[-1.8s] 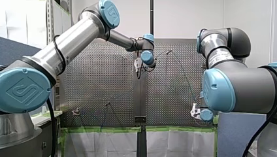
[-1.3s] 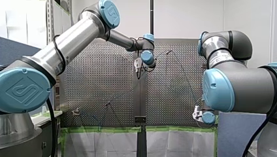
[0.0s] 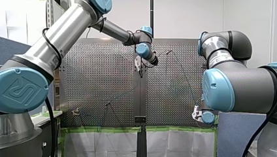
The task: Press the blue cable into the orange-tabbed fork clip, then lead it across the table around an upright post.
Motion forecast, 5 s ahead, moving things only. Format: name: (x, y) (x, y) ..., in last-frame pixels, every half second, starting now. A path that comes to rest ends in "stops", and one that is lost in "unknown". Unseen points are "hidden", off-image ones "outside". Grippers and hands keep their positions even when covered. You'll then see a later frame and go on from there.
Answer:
robot's left gripper: (156, 62) (158, 52) (160, 46) (162, 48) (162, 47) (161, 47) (161, 45) (156, 36) (152, 26) (149, 24) (149, 33)

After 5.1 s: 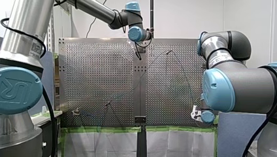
robot's left gripper: (149, 35) (148, 42) (146, 50) (142, 61) (137, 73) (131, 80) (119, 93) (116, 99) stops

